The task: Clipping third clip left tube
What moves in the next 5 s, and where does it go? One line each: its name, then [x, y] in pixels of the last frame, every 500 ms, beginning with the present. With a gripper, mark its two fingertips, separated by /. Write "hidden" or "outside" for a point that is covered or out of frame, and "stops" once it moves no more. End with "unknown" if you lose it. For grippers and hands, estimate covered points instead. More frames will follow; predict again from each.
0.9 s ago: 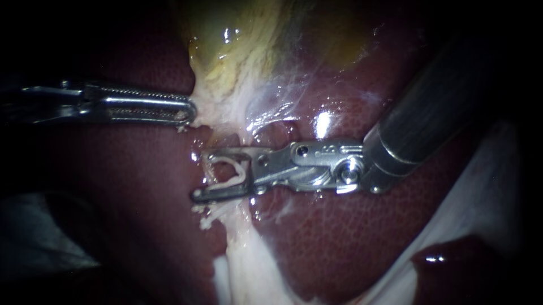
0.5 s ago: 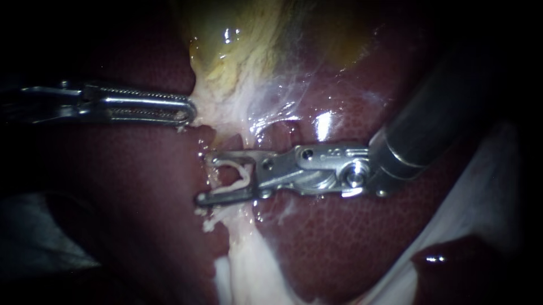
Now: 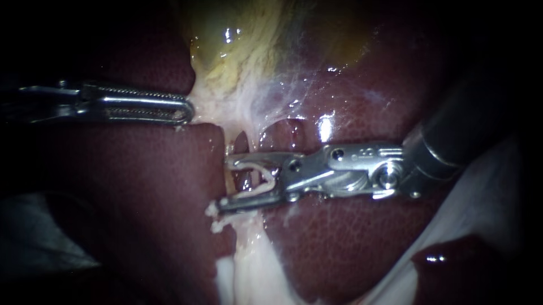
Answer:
white surgical clip: [252, 180] [262, 174] [268, 167] [261, 164] [251, 169] [232, 172] [224, 174] [233, 169] [250, 166] [253, 168] [256, 170]
right gripper: [228, 161]/[216, 206] [237, 156]/[230, 199] [243, 149]/[239, 189] [238, 150]/[234, 184] [229, 153]/[224, 189] [204, 157]/[204, 192] [193, 158]/[196, 195] [201, 153]/[204, 189] [219, 151]/[221, 184] [225, 153]/[225, 188] [230, 156]/[228, 191]

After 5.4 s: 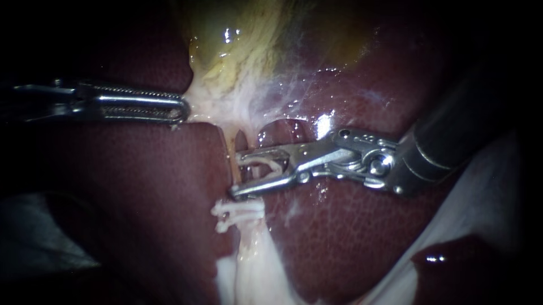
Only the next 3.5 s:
white surgical clip: [259, 172] [249, 178] [255, 175] [242, 177] [230, 179] [225, 167] stops
right gripper: [235, 158]/[231, 193] [221, 164]/[223, 200] [223, 159]/[229, 197] [210, 162]/[216, 199] [197, 165]/[202, 202] [194, 153]/[196, 188] [193, 152]/[195, 175] [191, 162]/[193, 172]

